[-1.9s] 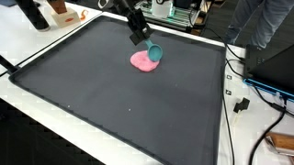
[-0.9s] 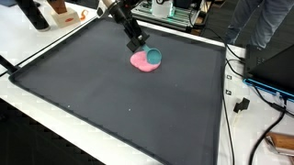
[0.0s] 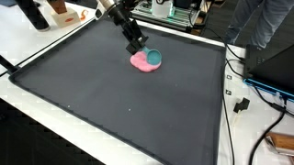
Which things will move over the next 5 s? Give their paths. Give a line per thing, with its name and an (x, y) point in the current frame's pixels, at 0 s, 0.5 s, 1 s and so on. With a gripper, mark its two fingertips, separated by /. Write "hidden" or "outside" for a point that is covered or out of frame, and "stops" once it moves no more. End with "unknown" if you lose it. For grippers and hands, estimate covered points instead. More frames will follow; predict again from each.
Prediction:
teal measuring scoop: (153, 56) (152, 56) (152, 57) (153, 57) (153, 56) (153, 54) (154, 52) (154, 47) (154, 38) (153, 34) (152, 31)
gripper: (140, 48)/(144, 47) (139, 50)/(143, 48) (140, 49)/(143, 49) (139, 50)/(143, 49) (140, 50)/(143, 49) (141, 49)/(143, 49) (141, 47)/(145, 47) (141, 36)/(147, 35) (143, 23)/(151, 23) (145, 16)/(154, 19) (146, 11)/(156, 15)

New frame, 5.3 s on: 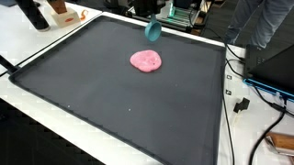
teal measuring scoop: (153, 29) (160, 40) (167, 51) (173, 62) (169, 66) (163, 66) (159, 67) (158, 66) (157, 65) (156, 58) (152, 50)
gripper: (146, 11)/(156, 14) (149, 19)/(160, 21) (160, 37)/(173, 35) (161, 51)/(172, 48) (158, 55)/(167, 53) (153, 55)/(162, 55) (149, 56)/(157, 56) (147, 55)/(156, 56) (146, 53)/(155, 53) (145, 45)/(154, 44) (143, 33)/(153, 33)

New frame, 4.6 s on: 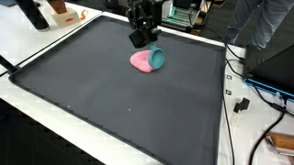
teal measuring scoop: (156, 57) (151, 48) (147, 40) (147, 39) (141, 40) (134, 40) (130, 39) (129, 39) (129, 41) (128, 43) hidden
gripper: (145, 42)/(154, 42) (142, 31)/(151, 32) (140, 24)/(149, 28) (141, 22)/(149, 27) (133, 23)/(139, 29) (129, 26)/(133, 35) (128, 29)/(132, 39) (127, 30)/(130, 41) (126, 33)/(129, 43) (124, 35)/(128, 46) (126, 38)/(130, 47)

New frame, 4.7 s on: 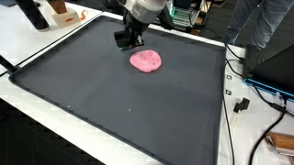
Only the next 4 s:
teal measuring scoop: (127, 44) hidden hidden hidden hidden hidden hidden (134, 38) (137, 34)
gripper: (125, 37)/(128, 47) (127, 36)/(131, 46) (128, 34)/(132, 44) (130, 36)/(134, 46) (129, 36)/(134, 46) (127, 34)/(132, 44) (127, 31)/(132, 41) (127, 26)/(134, 34) (131, 15)/(140, 23)

